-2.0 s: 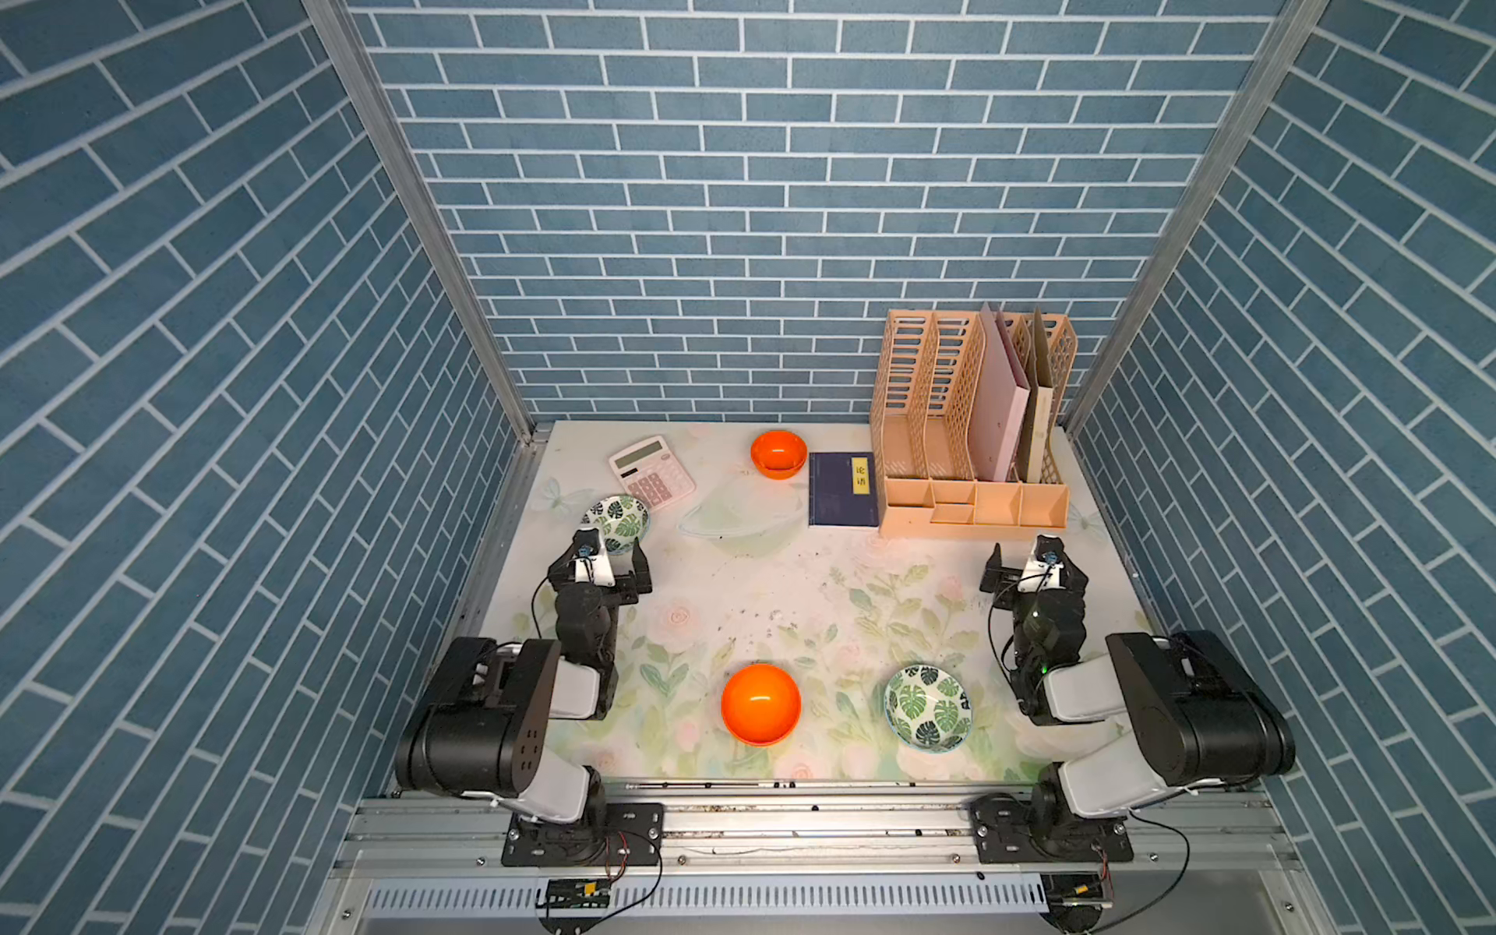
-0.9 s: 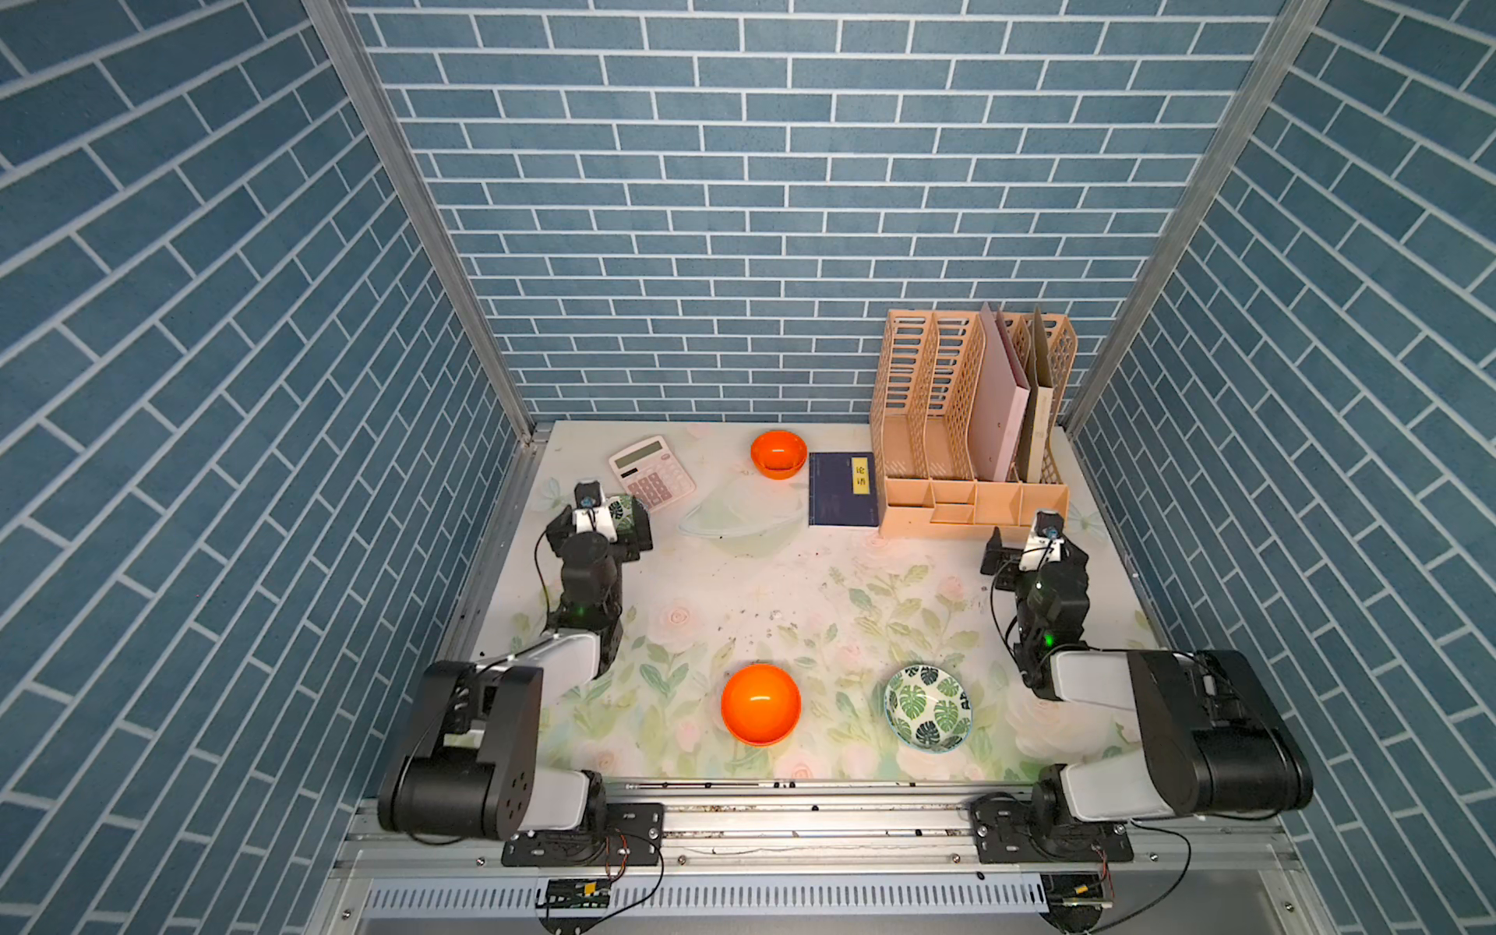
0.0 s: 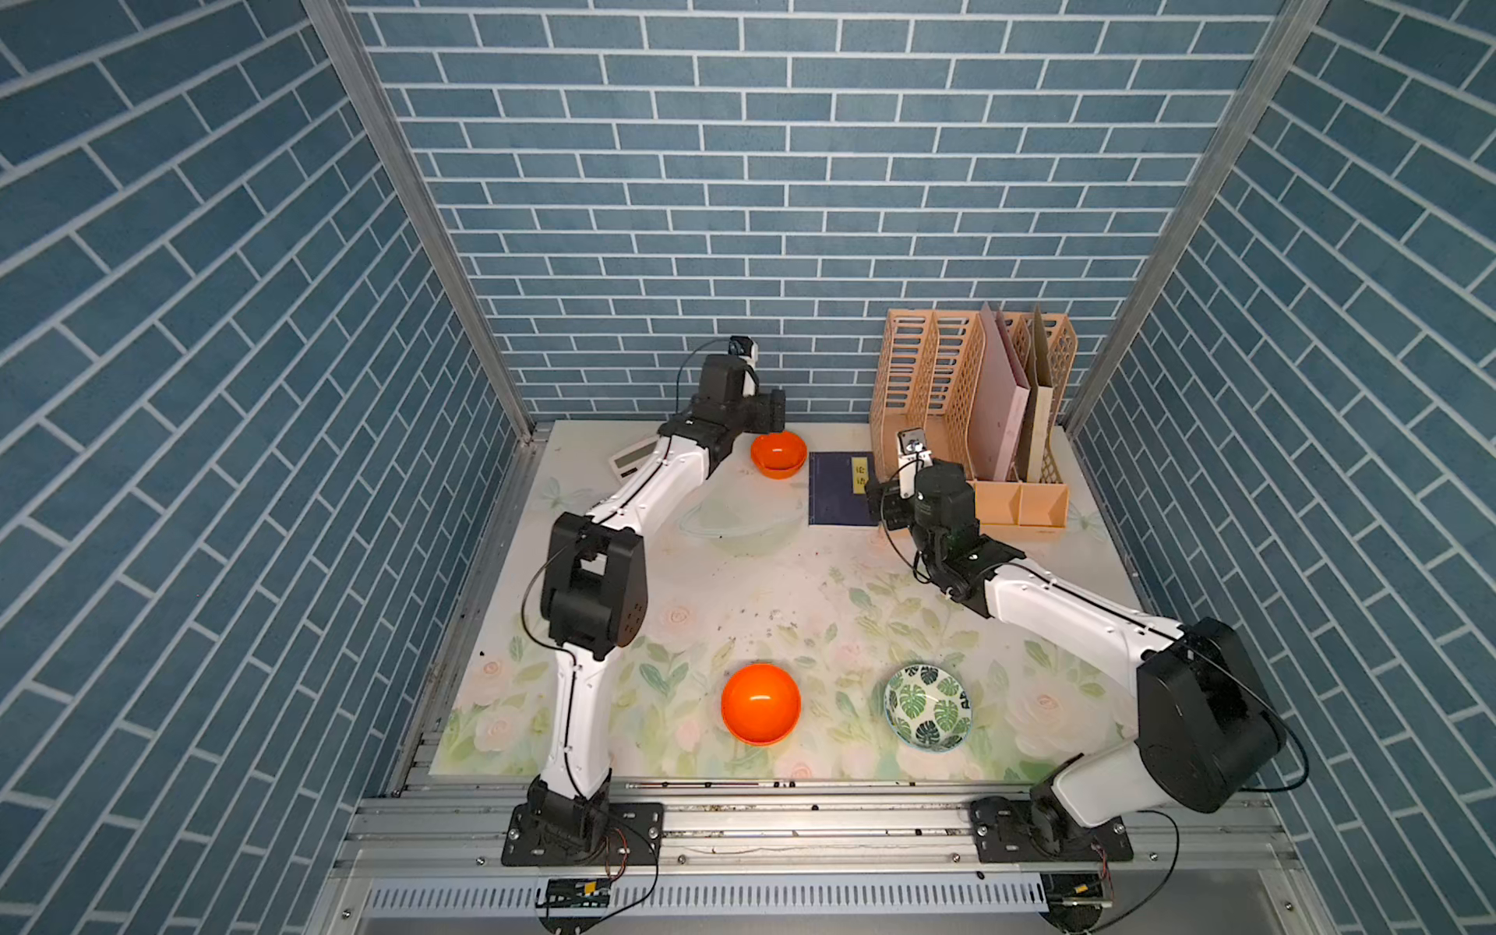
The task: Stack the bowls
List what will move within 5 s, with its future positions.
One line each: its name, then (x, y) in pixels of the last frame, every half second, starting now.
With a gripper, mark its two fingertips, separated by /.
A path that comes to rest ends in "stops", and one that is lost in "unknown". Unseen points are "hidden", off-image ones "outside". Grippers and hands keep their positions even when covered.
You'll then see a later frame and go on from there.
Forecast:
orange bowl: (778, 453) (778, 453) (778, 453) (778, 453) (778, 461) (775, 491) (761, 542) (757, 575) (755, 584) stops
robot's left gripper: (737, 395)/(782, 398) (737, 444)/(773, 436) (745, 464)/(773, 454) (753, 461)/(772, 454) (759, 468)/(764, 466) (746, 496)/(751, 495) (733, 552)/(739, 551) (728, 590)/(734, 589) (729, 593)/(735, 592) (716, 589)/(753, 585) (718, 565)/(761, 563)
robot's right gripper: (875, 475)/(935, 462) (880, 496)/(939, 484) (880, 516)/(938, 504) stops

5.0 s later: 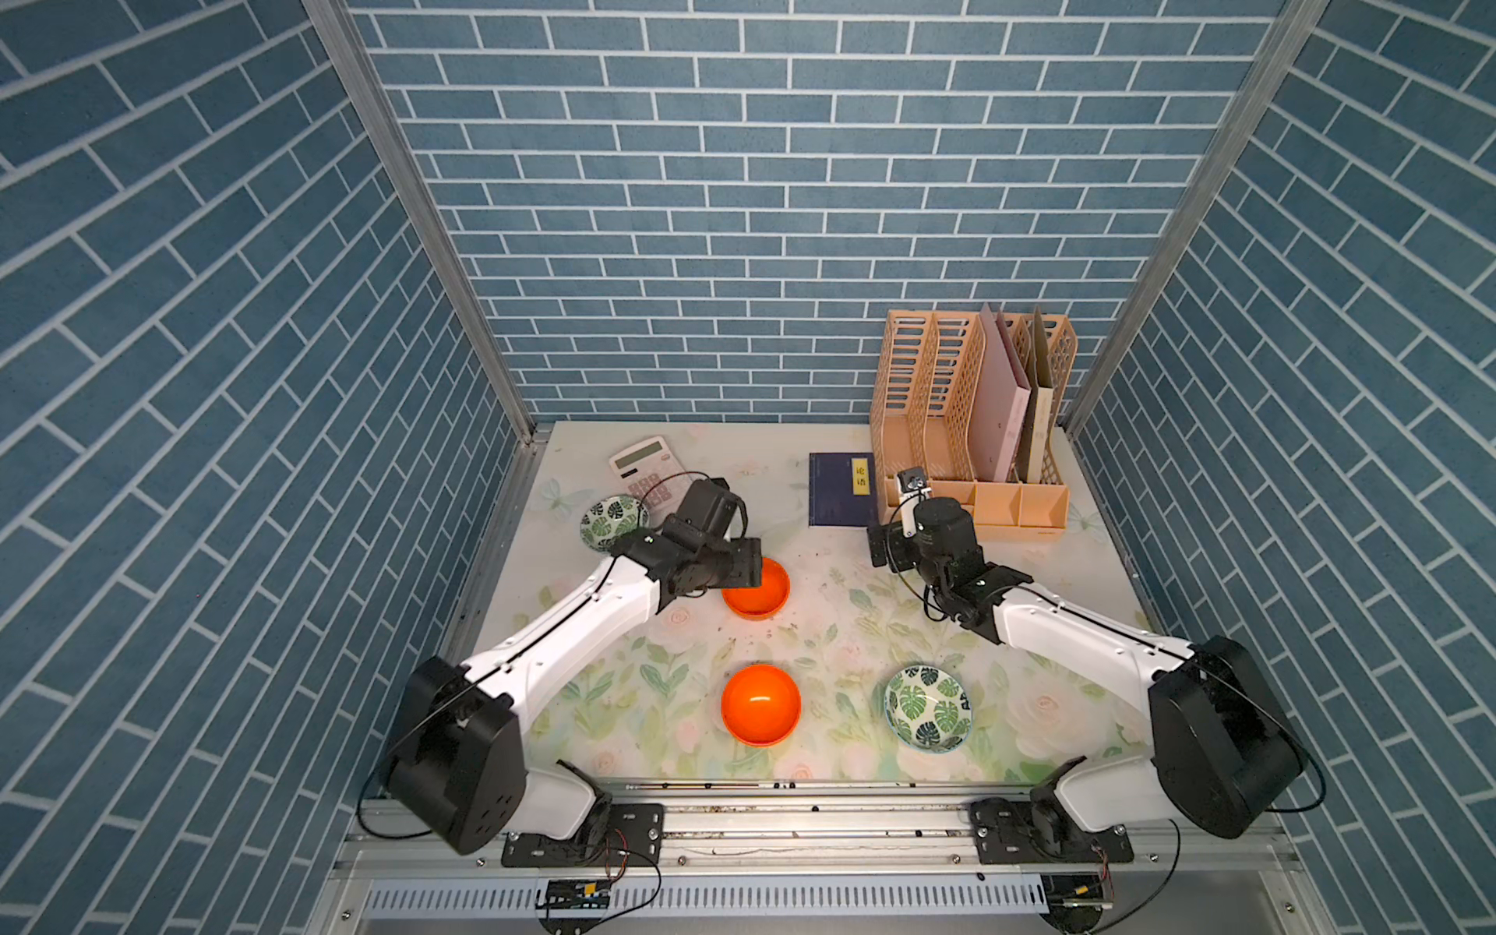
orange bowl: (760, 701) (760, 701) (760, 701) (760, 701) (768, 685) (754, 586) stops
robot's left gripper: (718, 565)/(761, 563) (686, 678)/(730, 680) (699, 692)/(739, 696) (720, 698)/(735, 699) (737, 683)/(742, 684) (722, 577)/(728, 577) (721, 574)/(725, 574) (726, 578)/(731, 577) (724, 580)/(732, 579) (719, 580)/(736, 579) (703, 557)/(725, 556)
robot's right gripper: (871, 524)/(927, 509) (867, 511)/(924, 497) (867, 517)/(923, 502) (867, 521)/(923, 506) (868, 524)/(924, 509) (867, 524)/(923, 509) (867, 525)/(922, 510) (865, 527)/(920, 512) (865, 527)/(920, 512) (862, 530)/(916, 514) (826, 544)/(878, 523)

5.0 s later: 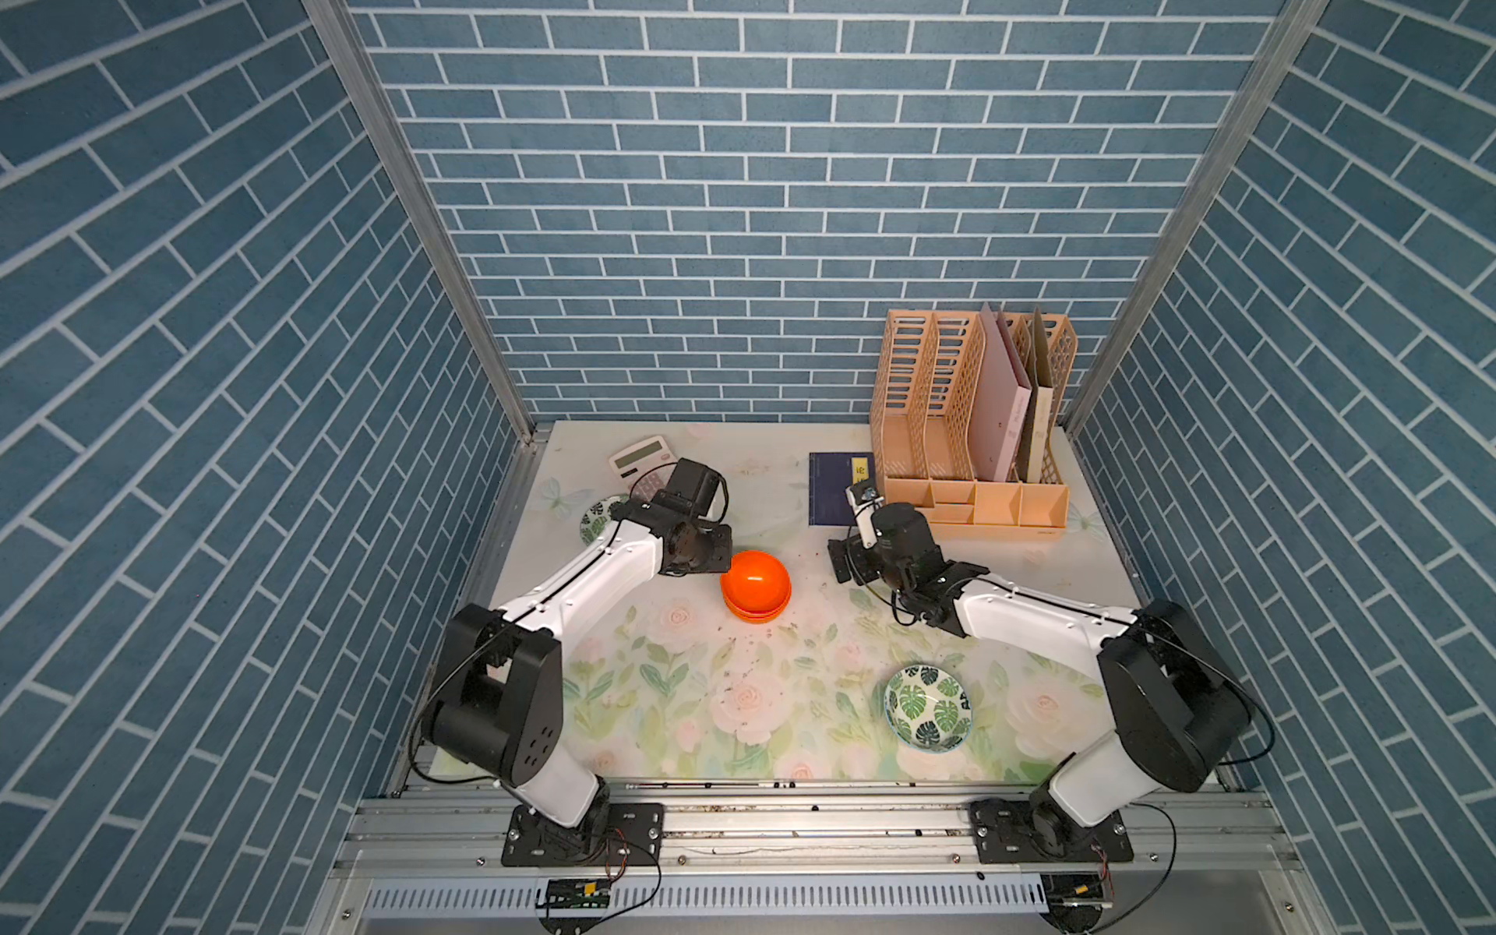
robot's left gripper: (704, 558)/(727, 557) (697, 570)/(715, 570) (703, 571)/(720, 571) (710, 572)/(723, 571) (717, 574)/(725, 573) (720, 581)/(727, 580) (725, 584)/(729, 583) (721, 583)/(725, 582) (723, 574)/(730, 573) (715, 571)/(728, 571) (669, 521)/(727, 517)
robot's right gripper: (831, 543)/(882, 521) (807, 552)/(857, 529) (794, 553)/(843, 529) (787, 556)/(836, 532) (787, 556)/(836, 532) (786, 556)/(834, 532) (784, 555)/(832, 531) (783, 549)/(832, 526) (783, 549)/(832, 526) (781, 550)/(830, 527) (793, 543)/(843, 521)

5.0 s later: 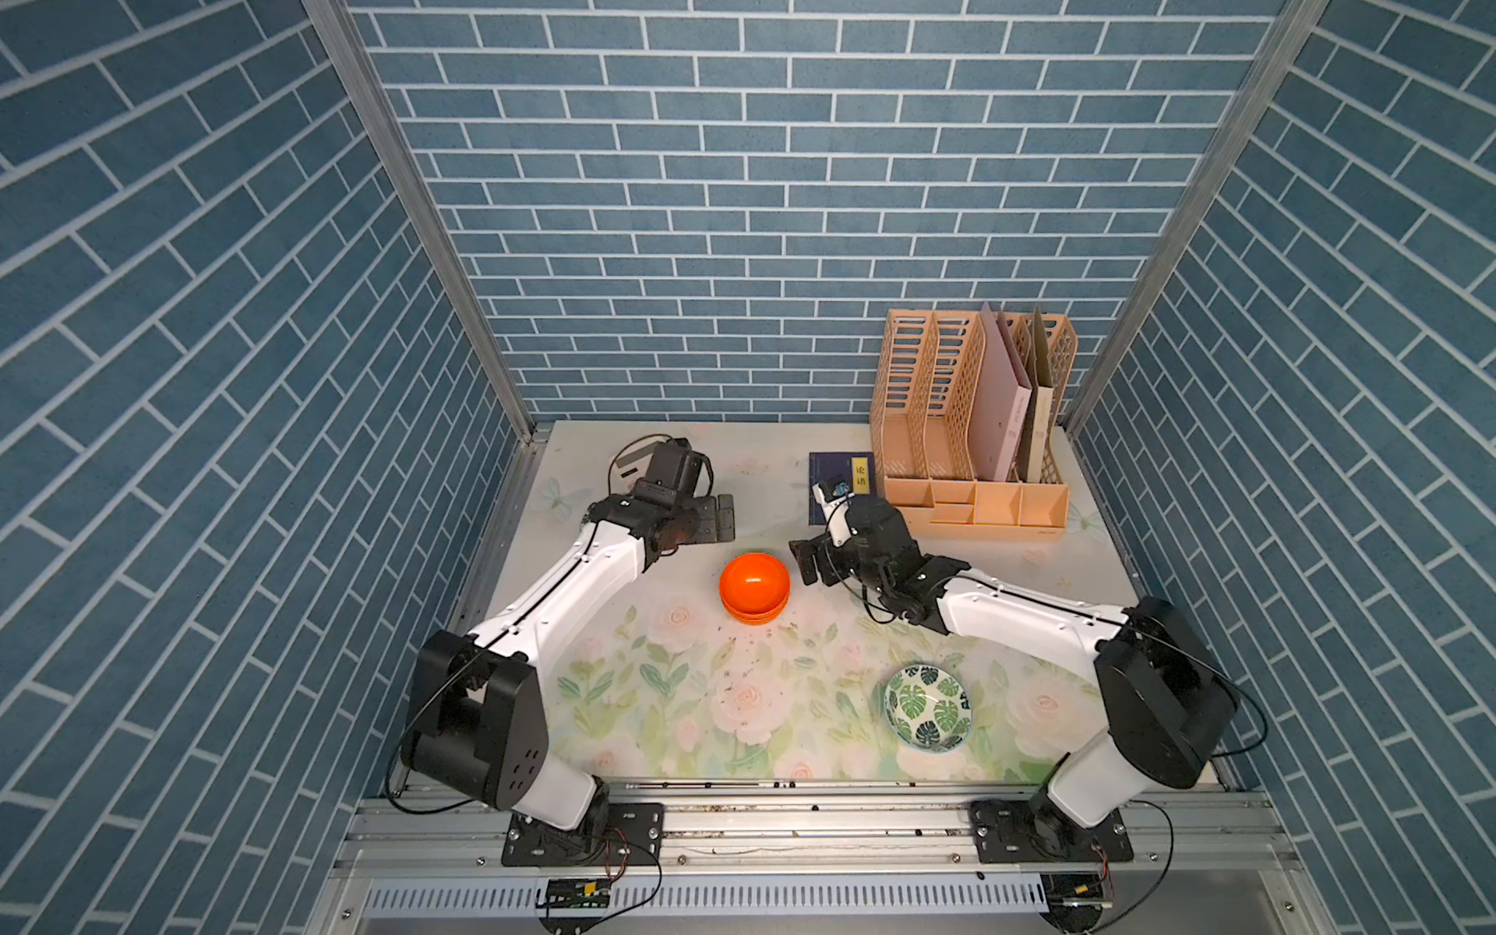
green leaf-patterned bowl: (926, 704) (926, 704) (926, 704) (925, 703) (917, 697) (891, 654) (855, 597) (843, 583) stops
robot's left gripper: (669, 521)/(727, 517) (622, 501)/(684, 492) (643, 501)/(704, 498) (652, 496)/(713, 495) (658, 495)/(717, 493) (661, 500)/(719, 499) (658, 508)/(717, 509) stops
robot's right gripper: (793, 543)/(844, 521) (888, 567)/(944, 567) (918, 658)/(974, 674) (933, 695)/(985, 717) (943, 711)/(952, 715) (920, 676)/(924, 678) (879, 606)/(883, 608) stops

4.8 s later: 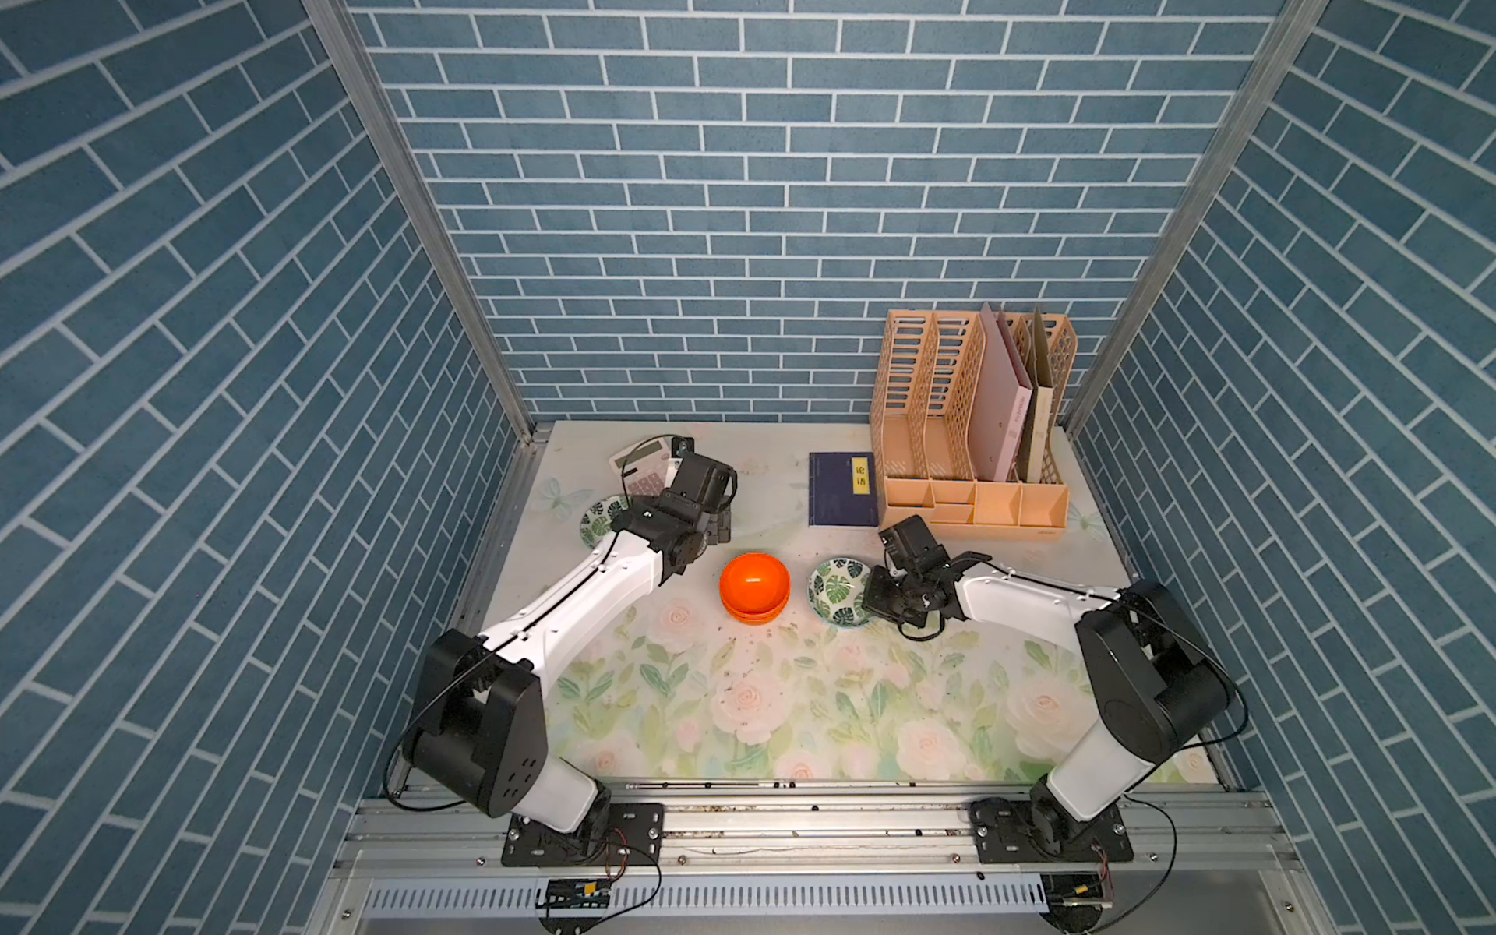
green leaf-patterned bowl: (615, 521) (615, 521) (615, 521) (615, 521) (615, 521) (615, 521) (623, 521) (659, 507) (727, 516) (765, 530) (776, 535)
robot's left gripper: (650, 511)/(710, 511) (650, 511)/(709, 511) (646, 511)/(706, 510) (546, 548)/(602, 522) (566, 566)/(605, 540) (584, 560)/(609, 544) (601, 541)/(606, 538) (613, 522)/(618, 519) (706, 530)/(711, 529) (740, 535)/(745, 534) (746, 537)/(751, 537)
robot's right gripper: (868, 604)/(872, 605) (863, 603)/(874, 607) (860, 581)/(886, 591) (866, 536)/(896, 543) (851, 537)/(880, 542) (846, 536)/(874, 541) (839, 544)/(867, 548) (807, 520)/(834, 520) (774, 513)/(800, 511) (776, 539)/(799, 536) (786, 541)/(800, 539)

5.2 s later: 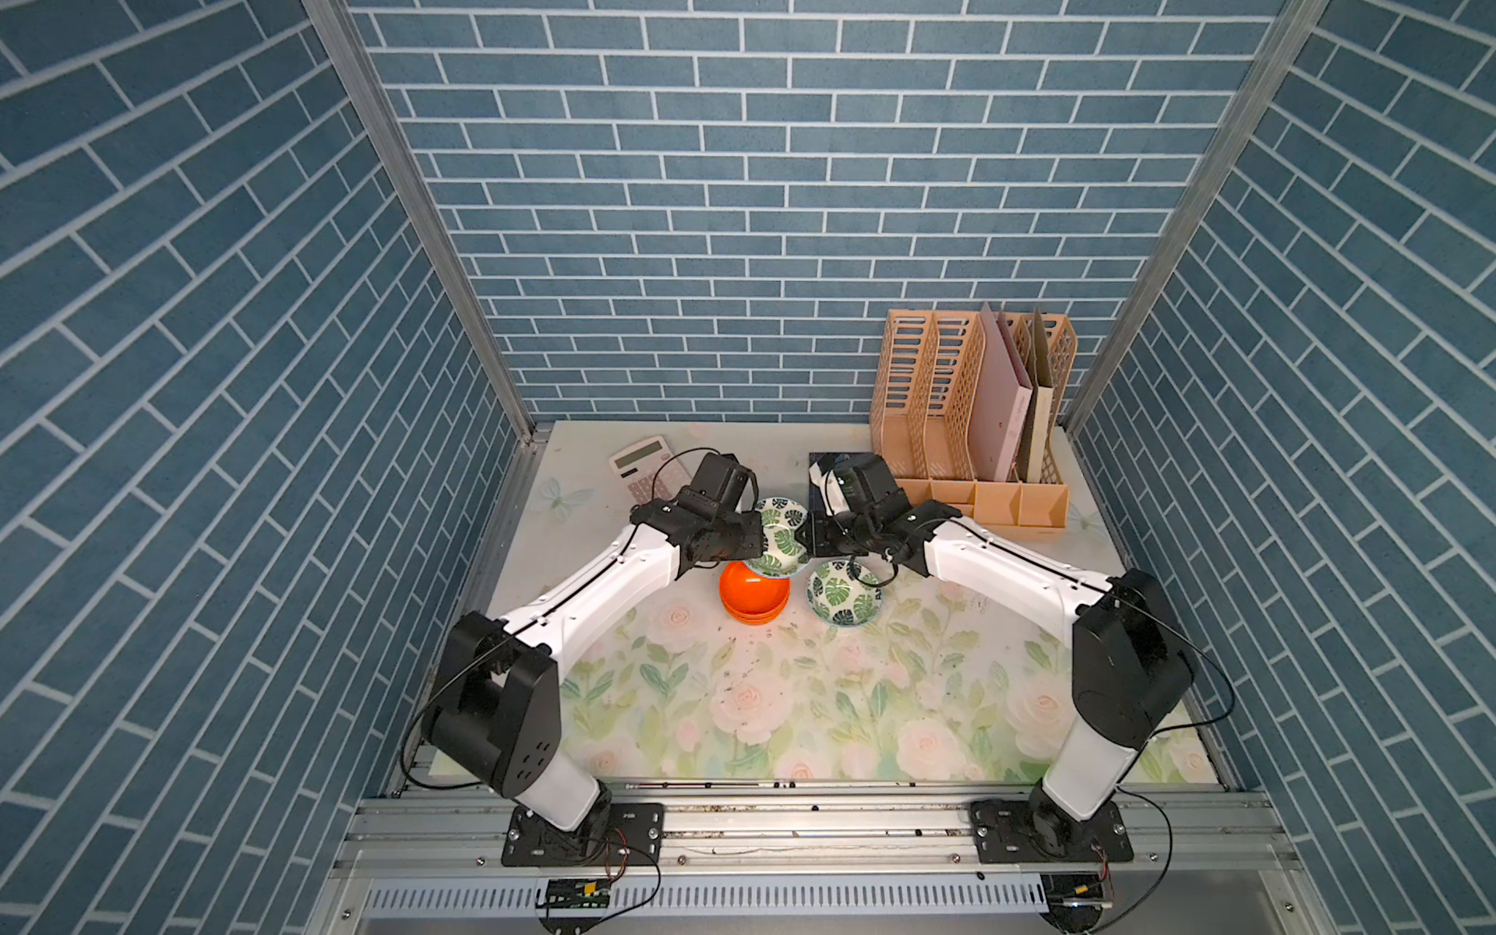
green leaf-patterned bowl: (778, 535) (781, 547) (842, 554) (846, 576) stops
robot's left gripper: (748, 538)/(754, 538) (741, 531)/(785, 529) (696, 499)/(756, 493) (677, 497)/(737, 490) (668, 502)/(729, 494) (663, 503)/(723, 494) stops
robot's right gripper: (795, 536)/(800, 536) (804, 544)/(808, 544) (865, 553)/(869, 553) (869, 579)/(873, 579) (869, 589)/(873, 589) (870, 588)/(874, 588) (870, 589)/(874, 589) (868, 592)/(875, 592) (861, 588)/(878, 587) (863, 578)/(884, 576) (880, 574)/(889, 573)

